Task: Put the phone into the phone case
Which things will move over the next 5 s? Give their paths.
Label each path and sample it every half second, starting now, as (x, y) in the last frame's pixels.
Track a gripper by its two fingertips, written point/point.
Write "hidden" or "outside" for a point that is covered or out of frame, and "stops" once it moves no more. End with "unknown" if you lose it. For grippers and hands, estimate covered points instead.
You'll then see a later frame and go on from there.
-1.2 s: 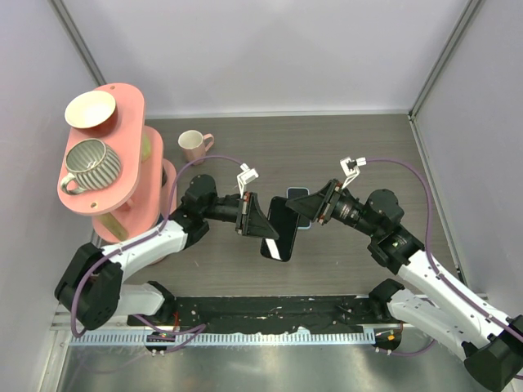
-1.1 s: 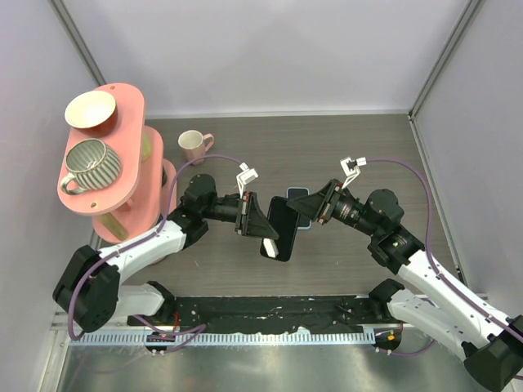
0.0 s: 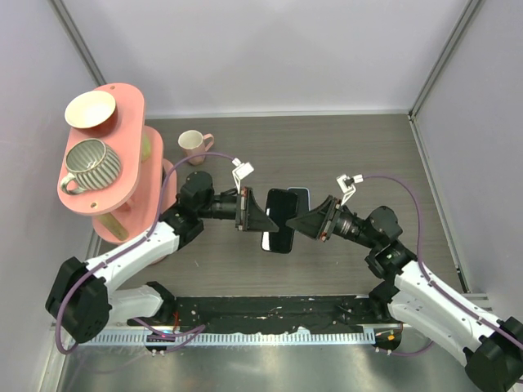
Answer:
black phone: (279, 221) (280, 215) (280, 212) (277, 210) (272, 209) (271, 215) (272, 214) (272, 218) (273, 218) (275, 219) (279, 216)
robot's left gripper: (277, 226)/(278, 227) (279, 217)/(280, 217) (279, 217)/(280, 218) (272, 212)/(274, 212) (269, 212)/(272, 211) (271, 220)/(272, 220) (269, 221)/(270, 222) (270, 224)/(270, 224) (271, 222)/(271, 223) (273, 223)/(273, 224) (277, 224)/(278, 224)
robot's right gripper: (287, 221)/(288, 219) (286, 234)/(286, 233) (289, 230)/(289, 229) (294, 221)/(305, 218) (305, 221)/(320, 219) (303, 219)/(322, 218) (291, 190)/(304, 189) (286, 194)/(293, 193) (288, 199)/(291, 198) (294, 201)/(295, 200) (296, 198)/(305, 196)

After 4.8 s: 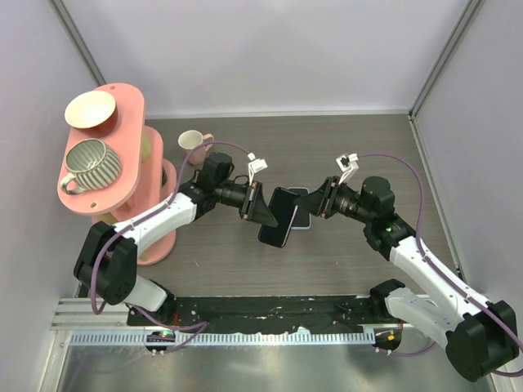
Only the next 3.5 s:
black phone: (279, 217) (279, 213) (267, 207) stops
robot's left gripper: (277, 223)/(277, 224) (276, 218)/(278, 218) (266, 212)/(268, 211) (267, 212)/(272, 210) (261, 211)/(268, 208) (253, 211)/(262, 208) (258, 195)/(273, 201) (255, 197)/(269, 206)
robot's right gripper: (295, 201)/(299, 200) (304, 193)/(322, 195) (312, 196)/(331, 199) (312, 196)/(332, 199) (313, 197)/(332, 200) (313, 203)/(334, 206) (323, 208)/(348, 211) (327, 201)/(350, 204)

